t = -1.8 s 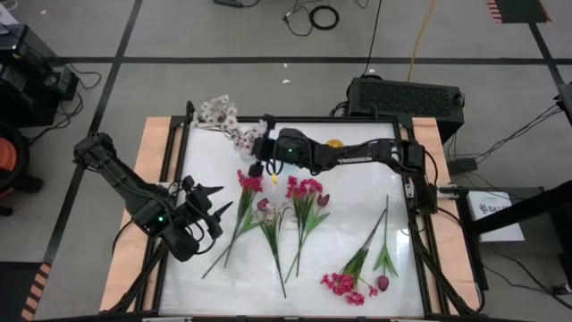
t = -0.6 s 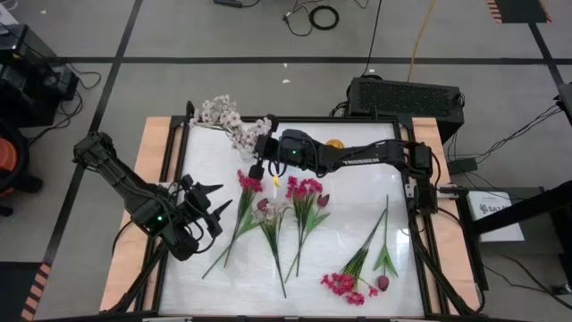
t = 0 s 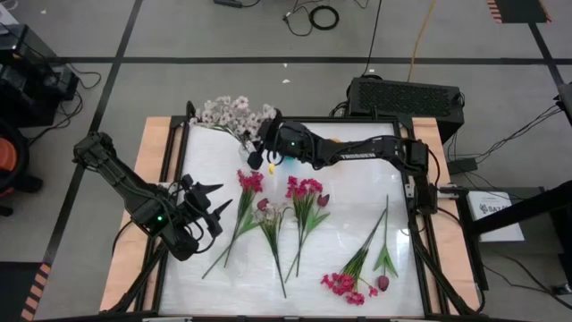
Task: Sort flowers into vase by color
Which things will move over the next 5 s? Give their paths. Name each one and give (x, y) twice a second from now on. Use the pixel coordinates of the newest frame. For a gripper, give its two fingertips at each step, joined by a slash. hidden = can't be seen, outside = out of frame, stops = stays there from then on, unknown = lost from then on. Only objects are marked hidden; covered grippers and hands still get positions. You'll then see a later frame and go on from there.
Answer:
white blossom bunch: (251, 131) (249, 124) (252, 123) (259, 119) (261, 119) (257, 124) (256, 129) (259, 132) stops
robot's left gripper: (224, 185)/(232, 199) (223, 184)/(232, 198) (223, 184)/(232, 198) (223, 184)/(232, 198) (224, 184)/(233, 199) (224, 184)/(233, 199) (224, 184)/(233, 199) (225, 186)/(234, 201) (231, 195)/(239, 210) (232, 207)/(239, 222) (236, 217)/(242, 232)
robot's right gripper: (241, 130)/(241, 130) (244, 125)/(245, 124) (244, 126)/(246, 123) (250, 128)/(259, 114) (253, 123)/(264, 108) (254, 134)/(262, 118) (263, 137)/(271, 118) (298, 143)/(306, 123) (324, 180)/(333, 157) (292, 252)/(300, 230) (274, 257)/(283, 240)

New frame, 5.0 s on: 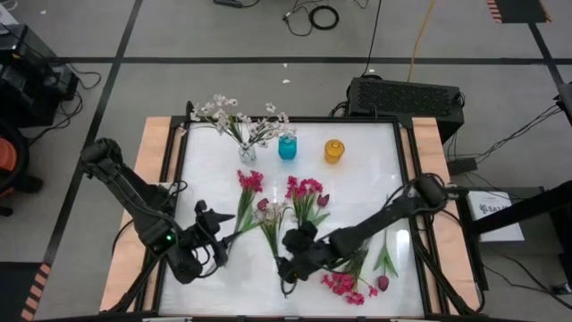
white blossom bunch with green leaves: (273, 236) (273, 235) (272, 232) (267, 221) (278, 202) (268, 223) (260, 242) (256, 251) (256, 246) (253, 243) (232, 204)
robot's left gripper: (235, 216)/(242, 232) (236, 218)/(243, 234) (238, 213)/(245, 229) (236, 203)/(242, 219) (226, 200)/(233, 216) (258, 224)/(261, 243) (273, 236)/(273, 257) (273, 247)/(270, 269) (272, 243)/(270, 265) (271, 249)/(271, 253) (251, 210)/(251, 212)
robot's right gripper: (274, 257)/(284, 240) (270, 251)/(279, 237) (272, 240)/(274, 237) (271, 230)/(271, 230) (297, 209)/(297, 209) (276, 236)/(276, 236) (267, 248)/(267, 248) (266, 246)/(266, 246) (266, 245)/(266, 245) (265, 247)/(265, 244) (278, 233)/(281, 217)

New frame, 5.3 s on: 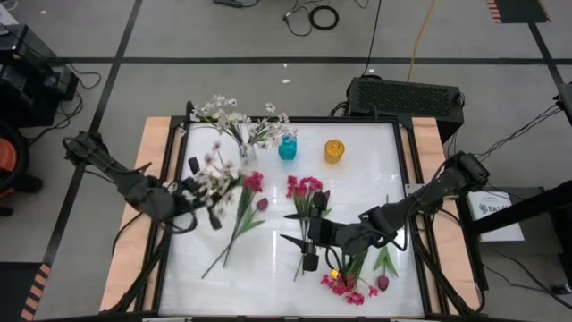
white blossom bunch with green leaves: (226, 175) (233, 156) (238, 140) (239, 134) (234, 133) (230, 136) (228, 135) (226, 133) (228, 127) (232, 120) (236, 121)
robot's left gripper: (239, 180)/(240, 181) (237, 162)/(237, 163) (241, 147)/(241, 148) (240, 143)/(241, 144) (237, 144)/(238, 144) (235, 140)/(240, 145) (234, 135)/(241, 142) (233, 130)/(241, 136) (236, 128)/(241, 133) (238, 125)/(239, 126) (240, 126)/(241, 127)

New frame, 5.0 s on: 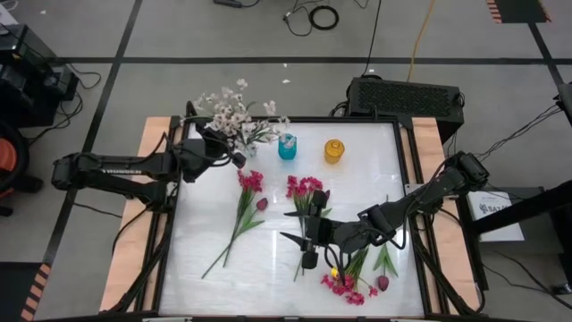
white blossom bunch with green leaves: (236, 121) (239, 124) (240, 131) (240, 137) (243, 144) stops
robot's left gripper: (240, 126)/(241, 127) (242, 127)/(245, 129) (237, 127)/(249, 140) (226, 133)/(242, 152) (221, 145)/(237, 164) (218, 164)/(232, 184) (219, 177)/(235, 195) (227, 164)/(238, 172) (229, 156)/(237, 160) (224, 149)/(232, 152) (218, 149)/(226, 154)

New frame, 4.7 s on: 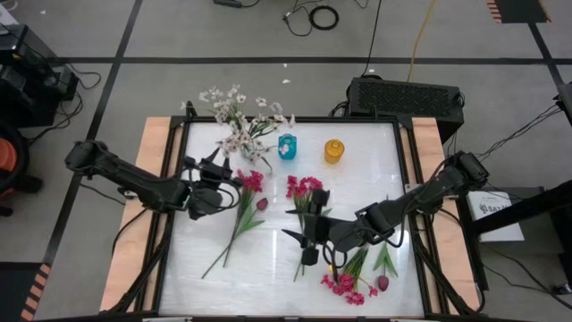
purple tulip: (241, 232) (241, 232) (241, 232) (241, 232) (241, 232) (241, 232) (240, 230) (239, 228) (240, 226) (247, 225) (255, 222)
robot's left gripper: (221, 146)/(229, 150) (216, 153)/(224, 159) (232, 194)/(236, 203) (239, 241)/(239, 250) (234, 237)/(236, 244) (241, 233)/(243, 240) (242, 226)/(245, 233) (240, 221)/(243, 228) (241, 220)/(242, 221) (251, 225)/(251, 226) (256, 221)/(256, 222)
robot's right gripper: (283, 229)/(286, 213) (285, 233)/(288, 217) (309, 236)/(313, 221) (312, 241)/(316, 226) (310, 237)/(314, 222) (310, 236)/(314, 222) (310, 237)/(314, 222) (310, 237)/(314, 222) (310, 237)/(314, 223) (310, 238)/(314, 223) (299, 242)/(302, 226)

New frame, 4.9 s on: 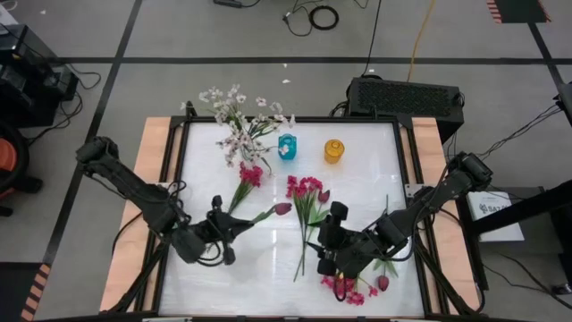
purple tulip: (254, 222) (260, 221) (265, 220) (268, 223) (275, 221) (283, 214) (281, 215) (279, 215) (275, 201) (276, 193) (278, 186)
robot's left gripper: (254, 223)/(254, 223) (255, 214)/(255, 215) (269, 224)/(269, 225) (272, 225)/(272, 227) (272, 222)/(272, 231) (266, 211)/(268, 233) (279, 219)/(281, 233) (282, 225)/(283, 226) (288, 208)/(288, 208) (292, 197)/(292, 198) (294, 200)/(294, 200)
robot's right gripper: (304, 241)/(308, 226) (272, 226)/(276, 209) (262, 238)/(262, 220) (262, 232)/(262, 223) (262, 228)/(262, 228) (274, 221)/(274, 221) (276, 222)/(276, 222) (277, 219)/(277, 219) (272, 211)/(273, 203) (284, 192)/(284, 187) (282, 194)/(282, 190)

